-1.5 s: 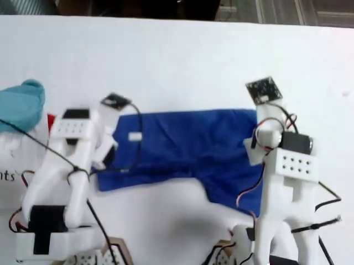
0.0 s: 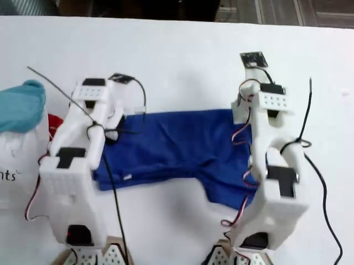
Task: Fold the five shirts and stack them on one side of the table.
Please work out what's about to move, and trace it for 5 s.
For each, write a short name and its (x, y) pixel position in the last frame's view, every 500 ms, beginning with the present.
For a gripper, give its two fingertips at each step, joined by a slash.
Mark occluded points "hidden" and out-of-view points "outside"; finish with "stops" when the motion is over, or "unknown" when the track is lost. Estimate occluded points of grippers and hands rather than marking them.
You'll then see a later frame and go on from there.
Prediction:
left gripper: (101, 141)/(112, 144) (101, 144)/(112, 147) (102, 147)/(113, 150) (102, 150)/(113, 153) (98, 158)/(107, 161) (97, 158)/(105, 160) (99, 152)/(106, 153) (102, 145)/(107, 146) stops
right gripper: (240, 124)/(246, 123) (244, 116)/(250, 116) (248, 109)/(254, 108) (253, 101)/(259, 101) (240, 152)/(246, 151) (231, 174)/(237, 173) (225, 178)/(230, 176) (218, 182)/(223, 179) (213, 176)/(218, 174) (208, 170)/(213, 168) (202, 165)/(208, 162)

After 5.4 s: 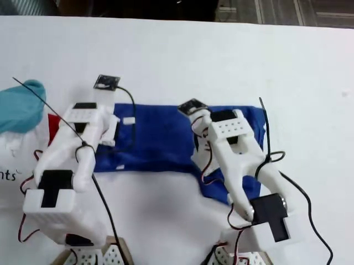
right gripper: (206, 173)/(212, 171) (215, 172)/(220, 169) (225, 171)/(230, 169) (219, 178)/(225, 176) (225, 174)/(230, 172) (247, 151)/(253, 151) (257, 136)/(262, 137) (232, 176)/(239, 174) (213, 207)/(225, 200) (216, 206)/(228, 199) (226, 203)/(231, 200)

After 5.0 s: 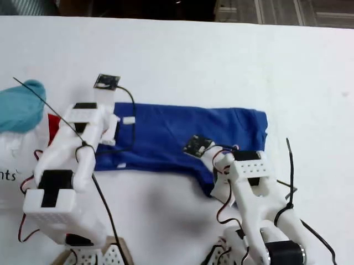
blue shirt: (187, 145) (184, 141) (182, 136) (180, 132) stops
right gripper: (226, 203)/(231, 200) (227, 178)/(232, 175) (229, 153)/(234, 151) (232, 130)/(238, 127) (238, 119)/(246, 114) (217, 130)/(224, 126) (209, 130)/(215, 127) (233, 139)/(239, 136) (251, 135)/(257, 133) (243, 150)/(249, 148) (236, 155)/(242, 153)

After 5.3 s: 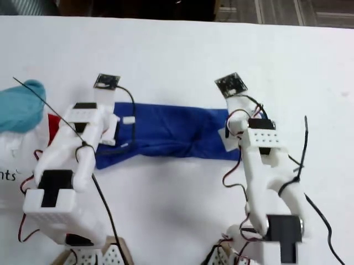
blue shirt: (180, 133) (178, 136) (176, 137) (174, 138) (173, 139) (173, 139) (175, 138) (182, 138) (190, 137) (202, 135) (213, 134)
left gripper: (102, 145)/(107, 146) (102, 145)/(107, 146) (96, 140)/(104, 141) (91, 135)/(101, 136) (90, 138)/(104, 140) (89, 144)/(107, 147) (96, 142)/(114, 145) (114, 128)/(125, 130) (136, 116)/(141, 118) (176, 114)/(181, 117) (216, 113)/(220, 117)
right gripper: (231, 150)/(237, 148) (226, 160)/(232, 157) (236, 154)/(242, 153) (246, 149)/(252, 148) (248, 151)/(254, 150) (248, 154)/(254, 153) (254, 155)/(260, 155) (272, 152)/(276, 154) (287, 150)/(291, 155) (297, 152)/(301, 157) (307, 155)/(310, 160)

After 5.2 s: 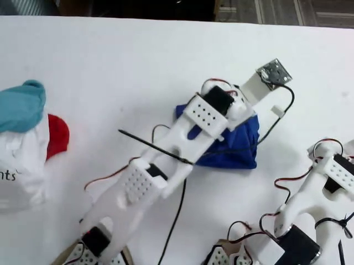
left gripper: (232, 113)/(236, 116) (238, 118)/(243, 124) (204, 104)/(215, 112) (93, 82)/(109, 85) (62, 123)/(74, 124) (72, 162)/(81, 163) (77, 185)/(86, 187) stops
right gripper: (311, 156)/(314, 161) (310, 155)/(313, 160) (301, 151)/(305, 156) (267, 140)/(272, 143) (216, 120)/(223, 118) (229, 132)/(236, 130) (240, 137)/(246, 136) (246, 133)/(253, 132) (253, 129)/(259, 128) (260, 140)/(266, 140) (267, 151)/(273, 152)

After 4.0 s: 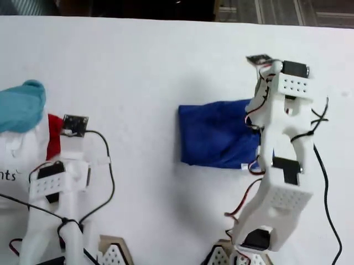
left gripper: (77, 185)/(86, 187) (77, 185)/(86, 186) (77, 185)/(86, 186) (77, 185)/(86, 186) (79, 175)/(88, 177) (133, 152)/(141, 156) (171, 155)/(177, 159) (186, 157)/(192, 161) (183, 152)/(190, 155) (174, 120)/(181, 123) (177, 121)/(184, 124)
right gripper: (253, 129)/(259, 128) (260, 140)/(266, 140) (267, 151)/(273, 152) (274, 155)/(279, 157) (249, 108)/(256, 109) (241, 120)/(247, 120) (249, 121)/(255, 122) (252, 122)/(258, 123) (255, 123)/(261, 123) (278, 121)/(284, 123) (258, 171)/(264, 172)

